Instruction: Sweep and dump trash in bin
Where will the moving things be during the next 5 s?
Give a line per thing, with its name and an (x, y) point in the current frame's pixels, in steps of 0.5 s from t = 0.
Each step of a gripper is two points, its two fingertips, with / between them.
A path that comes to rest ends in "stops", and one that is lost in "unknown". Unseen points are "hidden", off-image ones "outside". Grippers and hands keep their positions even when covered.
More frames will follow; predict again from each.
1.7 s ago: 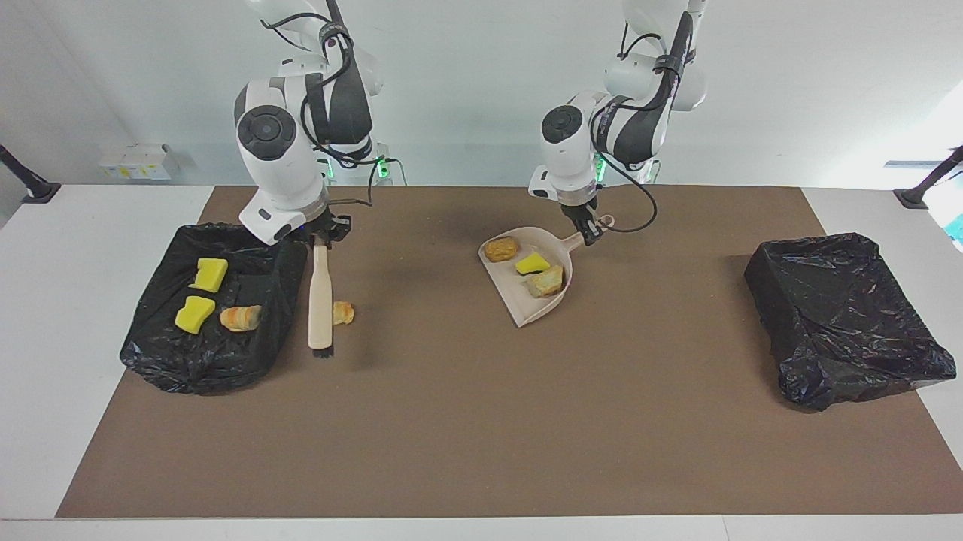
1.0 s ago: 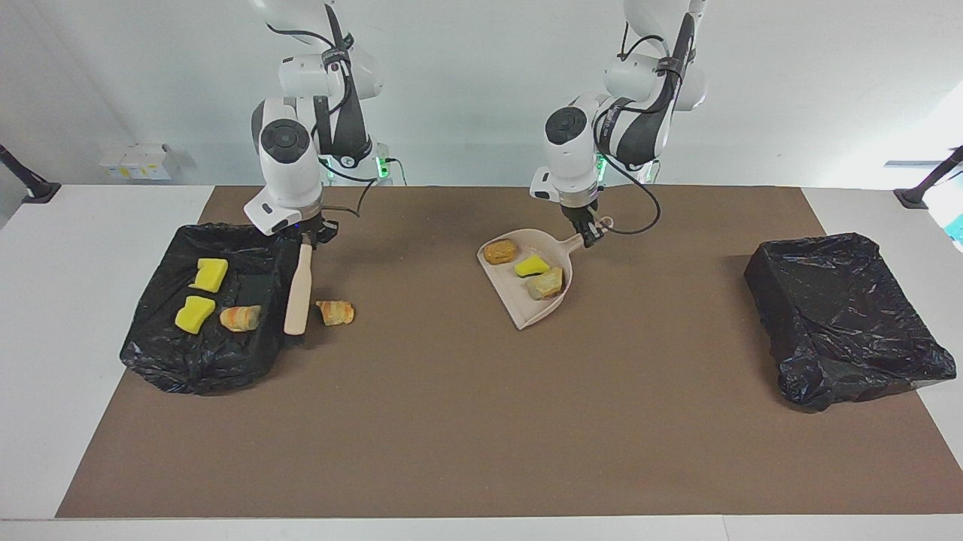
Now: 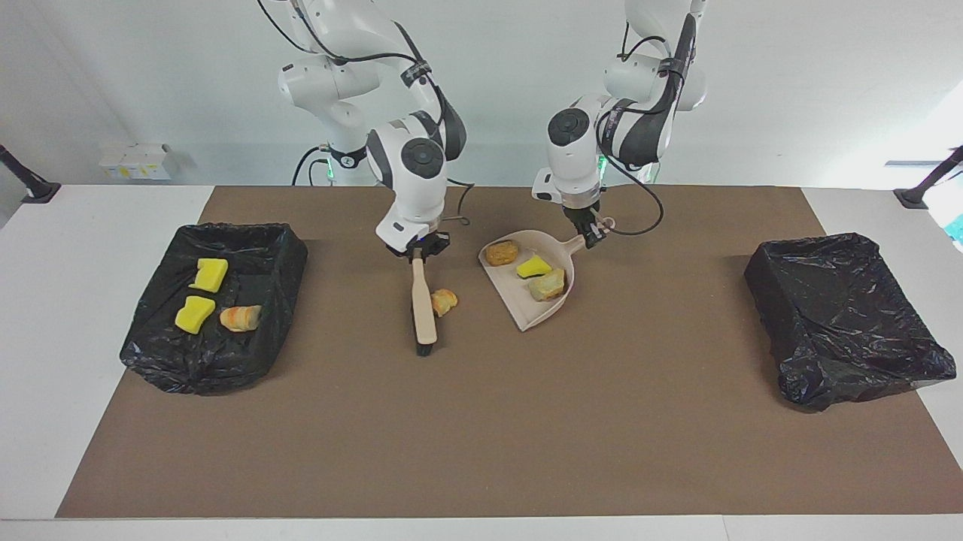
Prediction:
beige hand brush: (423, 304) (452, 282) (481, 261) (483, 240) (498, 232) (520, 241) stops
beige dustpan: (531, 275) (535, 275) (539, 275) (579, 282) (656, 284) (761, 276) (847, 275) (879, 281) (901, 277) (924, 268) (935, 255)
small striped croissant: (442, 302) (483, 292) (524, 283) (563, 290) (637, 291) (740, 281) (824, 283) (847, 290) (839, 308) (835, 331) (832, 332)
brown bread roll: (503, 252) (507, 252) (511, 251) (549, 256) (620, 255) (718, 246) (799, 247) (826, 254) (805, 260) (796, 263) (796, 263)
yellow sponge piece: (533, 266) (542, 265) (552, 263) (591, 271) (668, 273) (774, 264) (859, 262) (885, 268) (887, 270) (901, 265) (909, 257)
pale bread chunk: (548, 284) (551, 286) (555, 288) (596, 299) (675, 301) (783, 291) (874, 290) (895, 296) (874, 310) (876, 319) (874, 320)
robot's left gripper: (583, 238)/(590, 247) (583, 239)/(590, 247) (595, 245)/(601, 254) (624, 254)/(631, 264) (727, 254)/(736, 264) (833, 239)/(845, 249) (923, 232)/(937, 242) outside outside outside outside
robot's right gripper: (415, 261)/(425, 261) (485, 241)/(496, 238) (466, 216)/(477, 214) (456, 186)/(467, 184) (487, 192)/(498, 191) (510, 203)/(520, 202) (504, 204)/(528, 204) (481, 189)/(520, 188) (431, 181)/(475, 174) (328, 194)/(377, 182) (252, 202)/(304, 190)

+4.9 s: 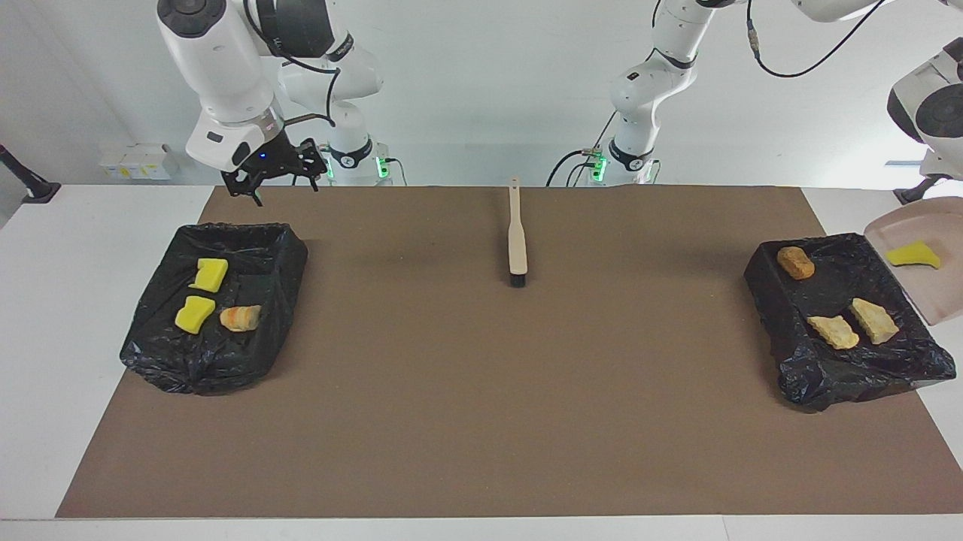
beige dustpan: (936, 255) (927, 250) (908, 248) (848, 253) (778, 274) (709, 294) (657, 304) (609, 357) (574, 382) (546, 387) (529, 390)
yellow sponge piece: (912, 255) (885, 272) (865, 284) hidden hidden (865, 284) stops
robot's left gripper: outside outside outside (923, 187)/(936, 199) (812, 208)/(826, 216) (737, 223)/(753, 228) (663, 233)/(679, 235) (587, 287)/(602, 287) (551, 319)/(566, 318) (511, 321)/(525, 321) (505, 323)/(528, 322)
robot's right gripper: (259, 202)/(310, 189) (221, 191)/(277, 182) (212, 186)/(268, 180) (202, 187)/(258, 184) stops

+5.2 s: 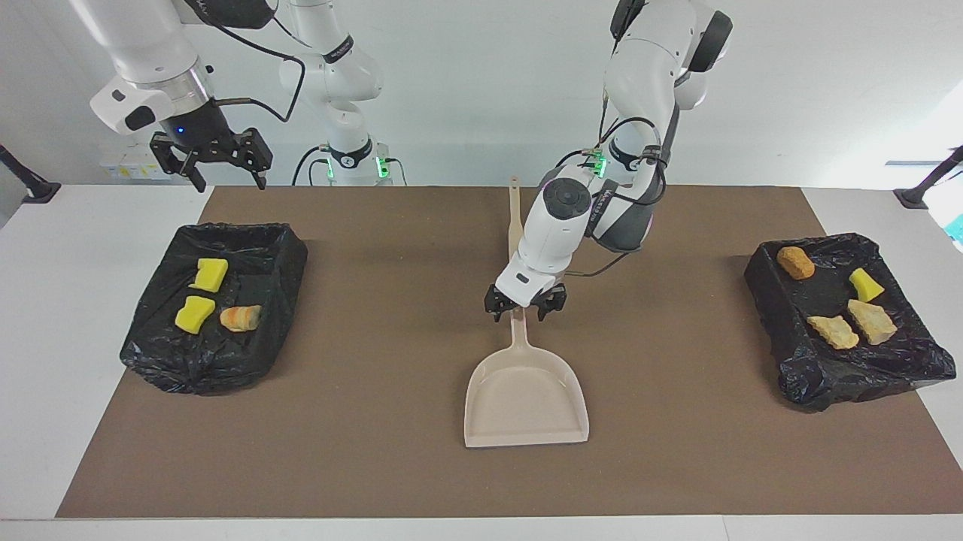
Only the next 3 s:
robot's left gripper: (499, 321)/(536, 319) (564, 294)/(608, 288) (654, 247)/(700, 241) (677, 185)/(727, 181) (708, 167)/(761, 167) (740, 177)/(796, 178) (741, 176)/(796, 177)

